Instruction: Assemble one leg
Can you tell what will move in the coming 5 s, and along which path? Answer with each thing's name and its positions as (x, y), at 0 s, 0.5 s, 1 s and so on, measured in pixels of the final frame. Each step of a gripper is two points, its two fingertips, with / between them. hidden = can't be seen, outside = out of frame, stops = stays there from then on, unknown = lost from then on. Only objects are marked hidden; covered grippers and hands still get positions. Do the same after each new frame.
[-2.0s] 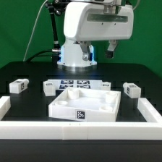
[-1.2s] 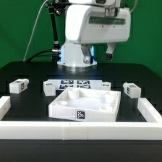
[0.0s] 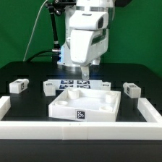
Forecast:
white square tabletop: (86, 104) (86, 104) (86, 105) (84, 106) (82, 106) (85, 108) (89, 109) (101, 110) (111, 112) (113, 112) (113, 112)
gripper: (87, 78)/(94, 72) (87, 95)/(93, 88) (87, 96)/(93, 89) (89, 93)/(90, 92) (89, 93)/(90, 92) (88, 93)/(88, 92) (87, 93)/(87, 92) (92, 95)/(92, 94) (105, 97)/(104, 96) (106, 97)/(106, 96) (107, 101)/(105, 92)

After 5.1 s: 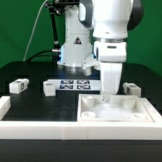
gripper: (107, 101)/(105, 92) (108, 96)/(107, 87) (108, 85)/(110, 78) (104, 84)/(116, 79) (114, 83)/(132, 80) (121, 81)/(141, 80) (123, 81)/(142, 79) (122, 82)/(141, 81) (123, 86)/(142, 87) (123, 89)/(142, 89) (129, 89)/(137, 89)

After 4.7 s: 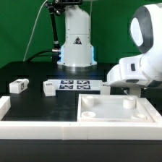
white table leg with tags: (132, 90) (133, 90) (133, 81) (133, 77) (128, 69) (125, 65) (126, 66) (133, 68) (135, 74) (138, 77) (141, 79)
gripper: (125, 89)/(141, 89) (129, 89)/(137, 89) (128, 76)/(137, 76) (129, 72)/(138, 72) (121, 67)/(130, 67) (119, 64)/(129, 64) (120, 65)/(130, 64) (128, 66)/(138, 65) (128, 74)/(138, 73) (133, 76)/(144, 75) (133, 74)/(144, 74)

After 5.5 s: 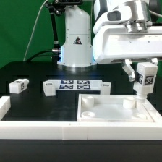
white table leg with tags: (145, 81) (143, 92) (140, 100) (139, 102) (138, 102) (138, 102) (138, 102) (138, 102) (138, 102) (138, 102) (142, 102)
gripper: (137, 80)/(149, 79) (135, 91)/(146, 91) (133, 99)/(144, 98) (130, 102)/(142, 101) (123, 103)/(148, 101) (122, 100)/(148, 98) (124, 93)/(149, 91) (126, 95)/(152, 91) (127, 98)/(153, 93) (134, 96)/(146, 94) (138, 96)/(151, 96)

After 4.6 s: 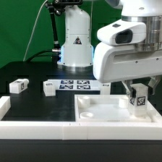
white square tabletop: (110, 112) (114, 112) (114, 112) (114, 112) (114, 112) (114, 112) (114, 112) (114, 112) (114, 112) (115, 113) (115, 113)
white table leg with tags: (138, 102) (143, 102) (143, 102) (143, 103) (143, 103) (143, 103) (143, 103) (142, 103) (142, 103) (143, 104) (144, 105)
gripper: (134, 96)/(146, 94) (137, 96)/(151, 96) (137, 95)/(150, 98) (137, 94)/(148, 98) (131, 95)/(161, 99) (133, 98)/outside (133, 100)/(159, 96) (140, 99)/(152, 97) (137, 99)/(151, 99) (135, 98)/(146, 101) (135, 97)/(143, 102)

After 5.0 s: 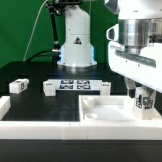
gripper: (135, 97)/(143, 102) (133, 96)/(148, 103) (132, 97)/(161, 101) (132, 98)/outside (137, 99)/(157, 98) (138, 99)/(152, 99) (137, 98)/(149, 101) (140, 97)/(146, 102) (140, 97)/(146, 102) (134, 96)/(157, 103) (132, 98)/outside

